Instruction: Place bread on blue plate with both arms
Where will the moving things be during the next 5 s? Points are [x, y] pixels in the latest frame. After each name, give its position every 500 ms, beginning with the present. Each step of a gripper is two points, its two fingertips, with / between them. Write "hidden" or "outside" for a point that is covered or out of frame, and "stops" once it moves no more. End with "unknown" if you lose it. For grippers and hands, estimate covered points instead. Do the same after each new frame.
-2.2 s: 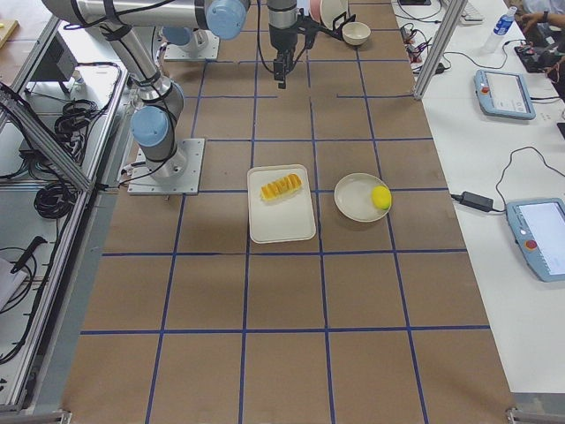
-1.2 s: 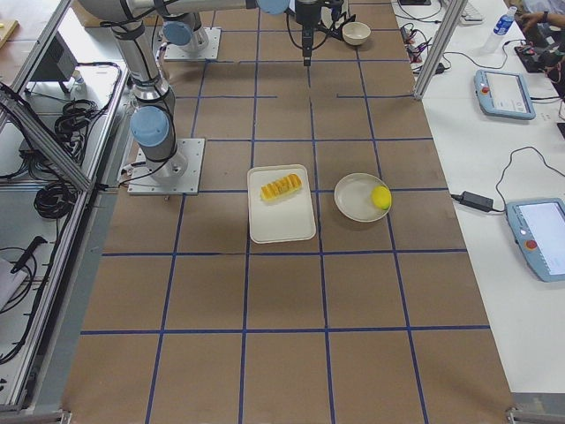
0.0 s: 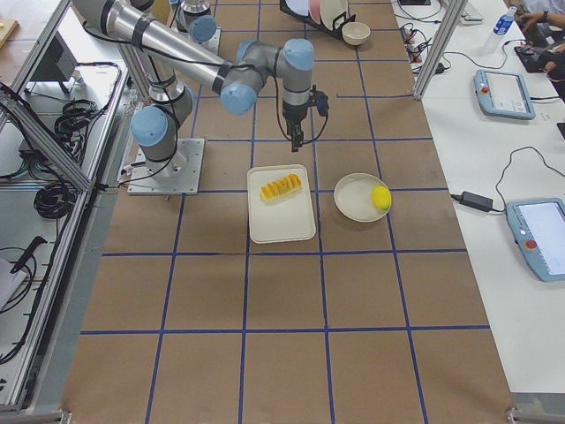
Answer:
yellow bread loaf: [281, 186] [281, 186] [281, 186] [281, 186] [281, 186] [280, 186] [280, 185] [282, 168] [285, 142] [288, 116] [292, 99]
blue plate: [298, 3] [298, 3] [298, 3] [298, 3] [298, 3] hidden hidden hidden hidden [312, 32] [309, 55]
left gripper: [296, 152]/[294, 147] [291, 170]/[288, 165] [289, 183]/[285, 178] [292, 188]/[287, 181] [294, 191]/[289, 183] [292, 189]/[287, 182] [290, 187]/[286, 180] [291, 170]/[289, 163] [294, 145]/[293, 138] [297, 119]/[297, 113] [301, 102]/[301, 96]
right gripper: outside outside outside outside outside outside outside outside outside [320, 19]/[323, 19] [320, 41]/[324, 42]

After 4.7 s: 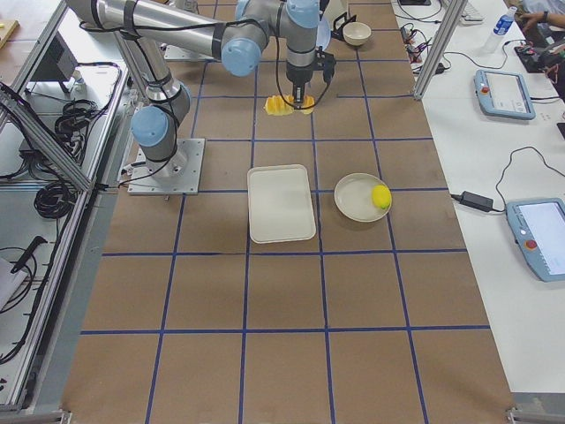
yellow bread loaf: [290, 105] [294, 95] [297, 92] [301, 91] [303, 92] [305, 94] stops
blue plate: [312, 32] [308, 71] [308, 83] [309, 91] stops
left gripper: [298, 109]/[298, 102] [303, 97]/[303, 91] [305, 95]/[305, 89] [306, 94]/[307, 88] [308, 95]/[309, 89] [310, 98]/[311, 91] [312, 99]/[314, 92] [315, 96]/[317, 90] [329, 100]/[329, 94] [343, 104]/[342, 98] [317, 88]/[317, 84]
right gripper: [320, 19]/[323, 19] [320, 56]/[324, 58] outside outside outside outside outside outside outside outside outside

